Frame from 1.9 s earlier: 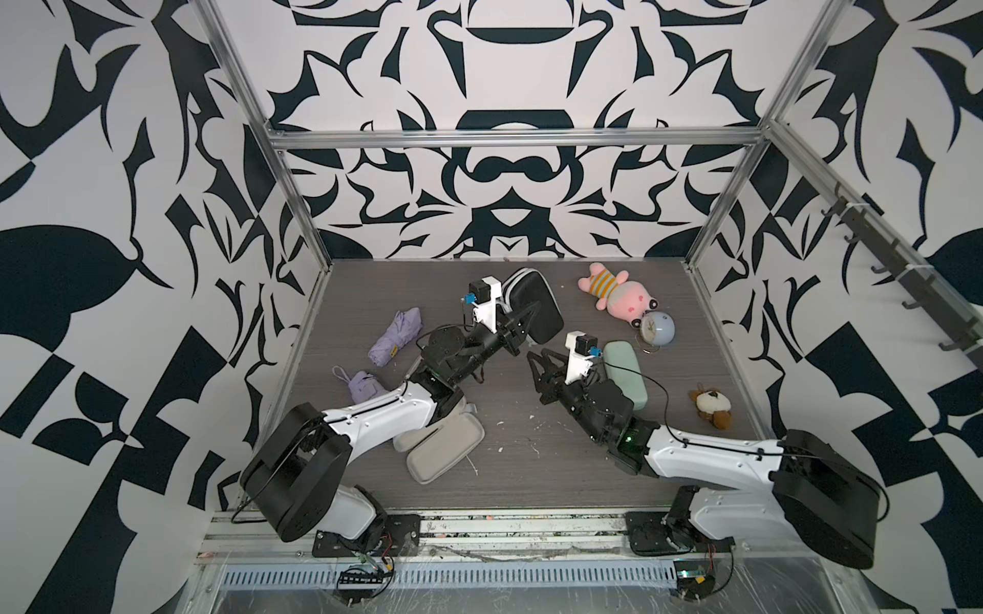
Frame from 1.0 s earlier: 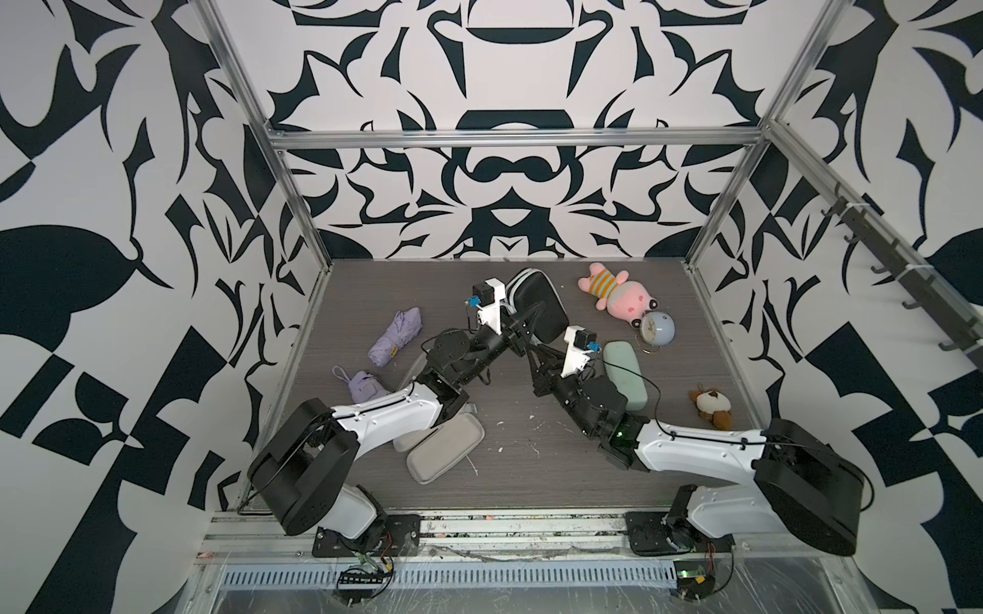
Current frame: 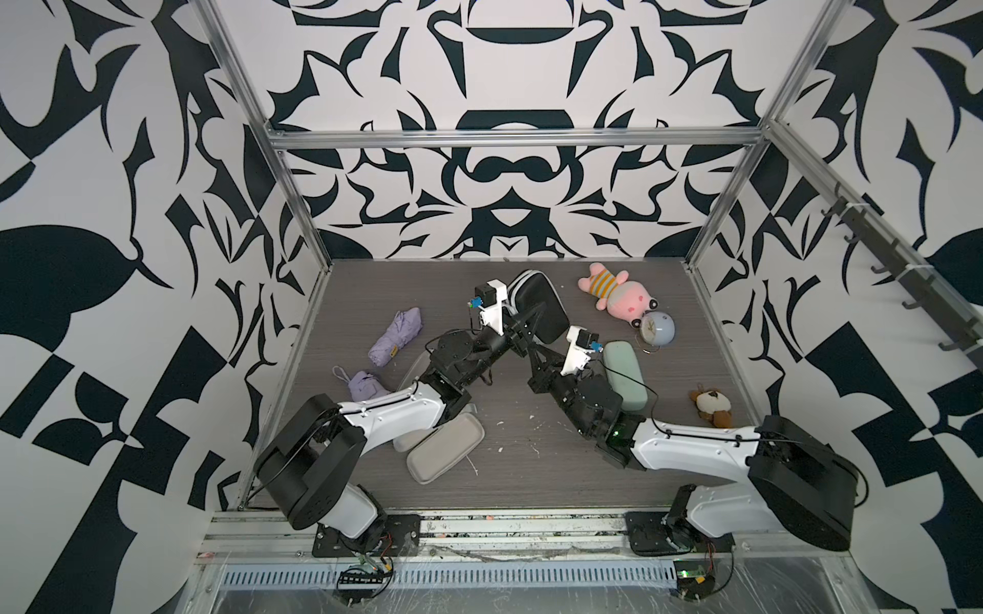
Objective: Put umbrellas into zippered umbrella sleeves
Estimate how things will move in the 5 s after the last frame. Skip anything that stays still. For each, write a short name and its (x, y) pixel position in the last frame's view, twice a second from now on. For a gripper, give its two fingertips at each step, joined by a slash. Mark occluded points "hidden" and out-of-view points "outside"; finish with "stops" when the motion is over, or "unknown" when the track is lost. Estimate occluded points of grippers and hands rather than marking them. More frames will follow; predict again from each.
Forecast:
black zippered umbrella sleeve: (536, 309) (538, 312) (524, 307) (522, 315) (533, 368) (531, 387) (532, 386) (533, 385) (539, 396) (549, 415) (548, 433)
robot's left gripper: (535, 298)/(544, 304) (536, 305)/(545, 310) (514, 291)/(521, 293) (505, 291)/(510, 290) (534, 380)/(546, 369) (507, 384)/(528, 372) (520, 394)/(534, 386) (504, 379)/(523, 371) (519, 401)/(539, 397) (528, 403)/(548, 400) (538, 427)/(558, 426)
robot's right gripper: (532, 343)/(533, 343) (541, 351)/(541, 351) (568, 346)/(569, 346) (576, 338)/(591, 340) (570, 379)/(587, 387) (553, 393)/(572, 402) (548, 383)/(564, 392) (544, 362)/(566, 368) (500, 357)/(524, 348) (566, 380)/(592, 378) (565, 401)/(591, 403)

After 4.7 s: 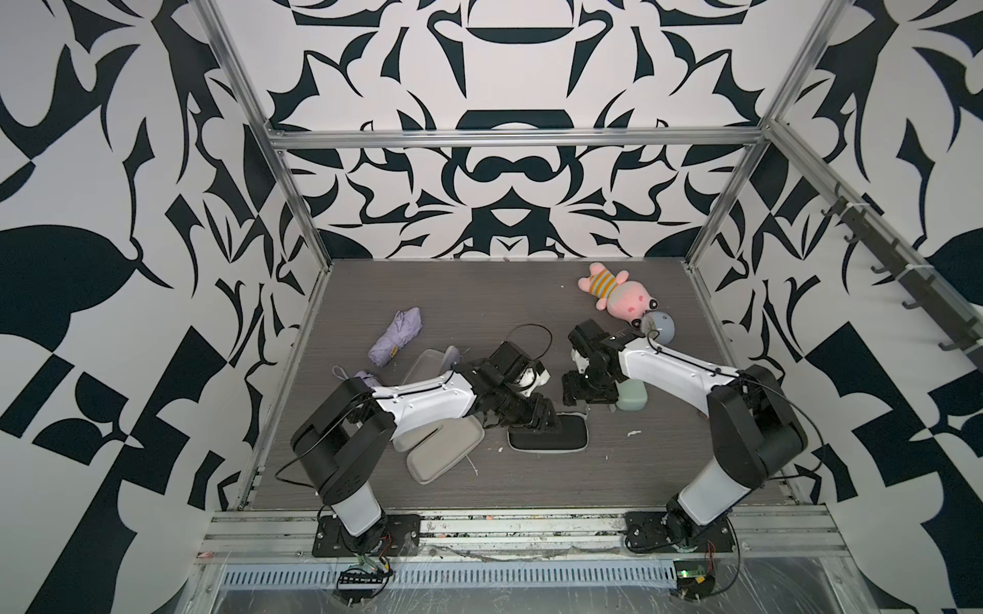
black zippered umbrella sleeve: (548, 431) (548, 434) (549, 434) (550, 409) (551, 404) (550, 399) (546, 387) (544, 370) (523, 364) (518, 368) (518, 373)
robot's left gripper: (542, 430)/(560, 429) (532, 422)/(552, 420) (520, 457)/(543, 451) (516, 379)/(535, 372) (532, 407)/(542, 402) (536, 404)/(539, 402) (513, 381)/(527, 368) (532, 364)/(540, 355) (529, 355)/(534, 351) (528, 356)/(533, 361) (529, 361)/(533, 369)
robot's right gripper: (564, 401)/(589, 402) (568, 416)/(595, 417) (559, 420)/(584, 424) (562, 420)/(585, 429) (557, 400)/(576, 410) (553, 396)/(554, 396) (552, 385)/(552, 386) (549, 372)/(550, 373) (544, 372)/(549, 376) (555, 372)/(569, 359) (552, 367)/(565, 351)

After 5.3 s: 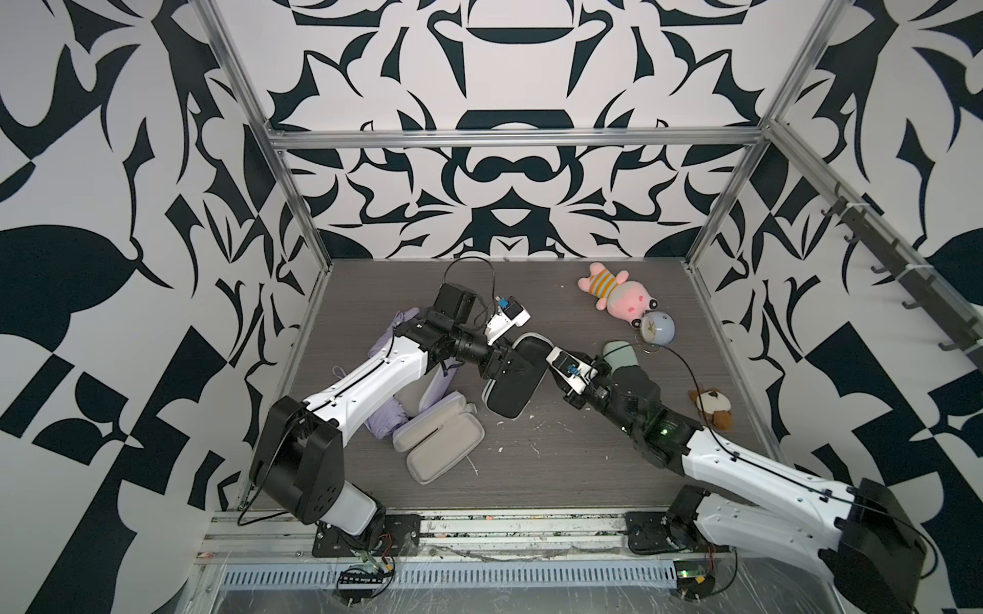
black zippered umbrella sleeve: (518, 376) (515, 378) (511, 379) (515, 388) (522, 400) (526, 407) (523, 394) (521, 381) (529, 354) (537, 327) (536, 309)
robot's left gripper: (530, 362)/(534, 370) (529, 364)/(533, 372) (524, 364)/(528, 369) (533, 373)/(537, 378) (543, 397)/(547, 401) (535, 389)/(540, 397) (537, 383)/(540, 394) (523, 353)/(535, 373) (491, 309)/(515, 306) (523, 324)/(531, 308) (534, 303)/(536, 297)
robot's right gripper: (546, 364)/(556, 351) (547, 355)/(547, 355) (536, 377)/(536, 376) (553, 353)/(553, 353) (563, 371)/(563, 371) (569, 363)/(582, 335) (546, 384)/(551, 364) (544, 366)/(545, 361) (568, 329)/(572, 332) (561, 331)/(562, 336) (565, 329)/(564, 337)

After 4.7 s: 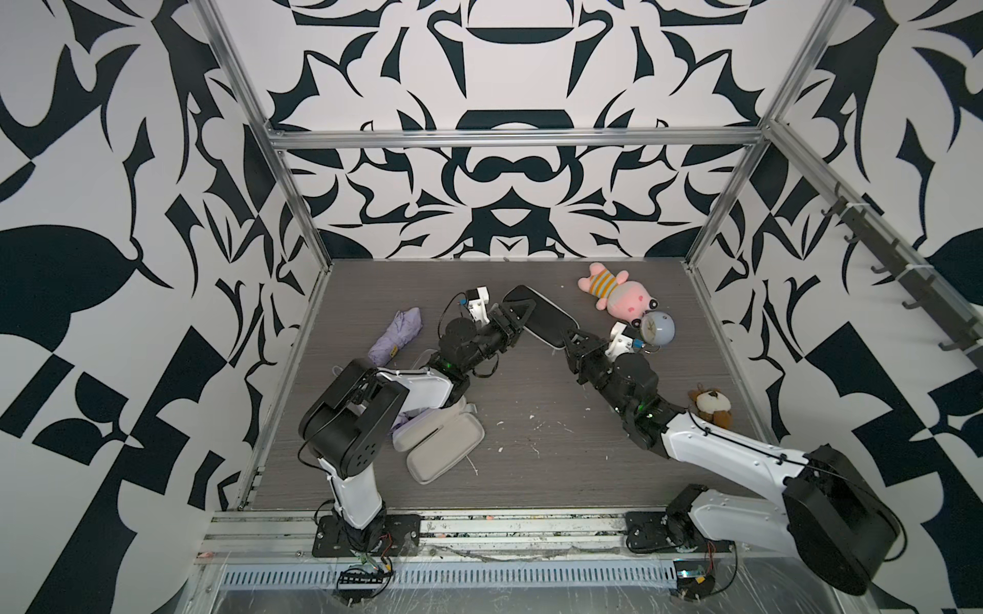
black zippered umbrella sleeve: (541, 316) (533, 305) (525, 293) (527, 293) (528, 293) (530, 293) (531, 293) (523, 290) (512, 287) stops
robot's left gripper: (528, 315)/(533, 302) (524, 293)/(526, 287) (517, 285)/(520, 279) (520, 288)/(522, 281) (521, 288)/(521, 280) (524, 288)/(523, 281) (525, 289)/(524, 281) (525, 287)/(523, 279) (519, 280)/(515, 273) (488, 278)/(487, 271) (502, 279)/(505, 273)
robot's right gripper: (563, 331)/(562, 336) (579, 331)/(579, 344) (564, 352)/(573, 354) (568, 330)/(573, 335) (563, 322)/(566, 325) (564, 315)/(564, 318) (562, 313)/(562, 315) (558, 315)/(558, 315) (550, 311)/(550, 310) (544, 325)/(551, 325) (521, 337)/(540, 333)

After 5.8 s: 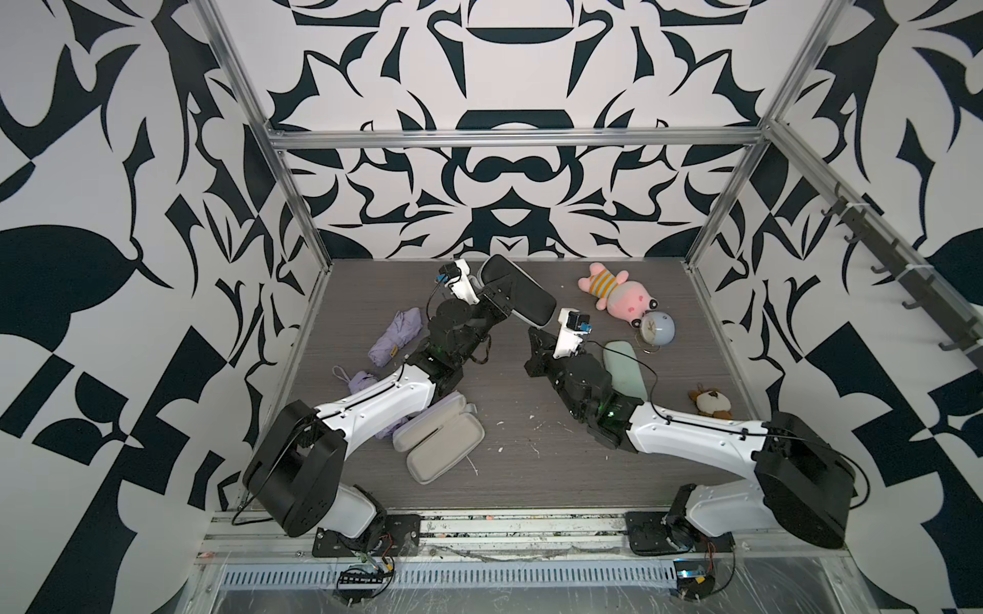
black zippered umbrella sleeve: (518, 290) (519, 299) (521, 321) (523, 342) (525, 364) (519, 368) (518, 368) (551, 322) (532, 310) (513, 298) (516, 295)
robot's left gripper: (509, 282)/(515, 277) (508, 287)/(515, 283) (517, 299)/(523, 296) (533, 343)/(539, 344) (529, 352)/(535, 353) (527, 355)/(533, 364) (521, 341)/(529, 351) (490, 317)/(514, 311) (496, 328)/(510, 307) (502, 307)/(504, 302) (498, 278)/(503, 274)
robot's right gripper: (534, 327)/(534, 327) (551, 332)/(551, 332) (552, 334)/(552, 334) (555, 322)/(555, 322) (557, 320)/(567, 308) (542, 350)/(552, 333) (534, 339)/(535, 337) (578, 314)/(581, 317) (567, 312)/(568, 316) (566, 322)/(567, 334) (556, 343)/(568, 340)

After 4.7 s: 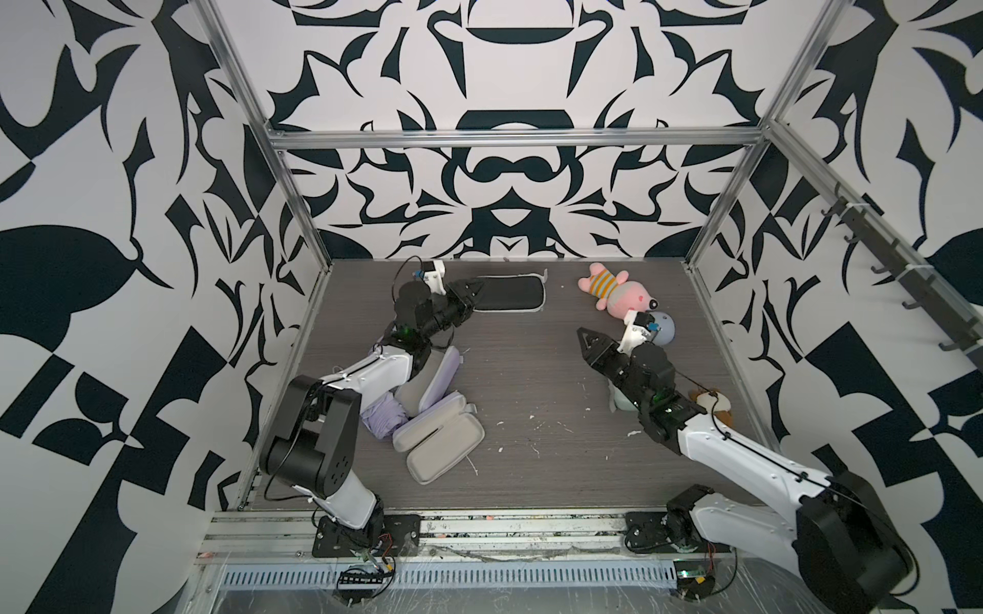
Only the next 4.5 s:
black zippered umbrella sleeve: (505, 293) (521, 307) (517, 308) (515, 314) (525, 346) (570, 382) (574, 382) (591, 379) (601, 378) (601, 378)
robot's left gripper: (487, 287)/(490, 281) (501, 292)/(506, 287) (501, 297)/(506, 292) (496, 298)/(504, 294) (504, 327)/(512, 325) (564, 364)/(574, 364) (535, 326)/(562, 328) (411, 295)/(443, 289) (418, 374)/(450, 368) (420, 387)/(445, 380)
robot's right gripper: (579, 333)/(586, 337) (547, 338)/(560, 332) (544, 340)/(552, 336) (556, 331)/(556, 331) (564, 332)/(573, 324) (600, 333)/(614, 330) (568, 371)/(604, 368) (575, 371)/(607, 365) (490, 390)/(518, 381) (475, 426)/(478, 426)

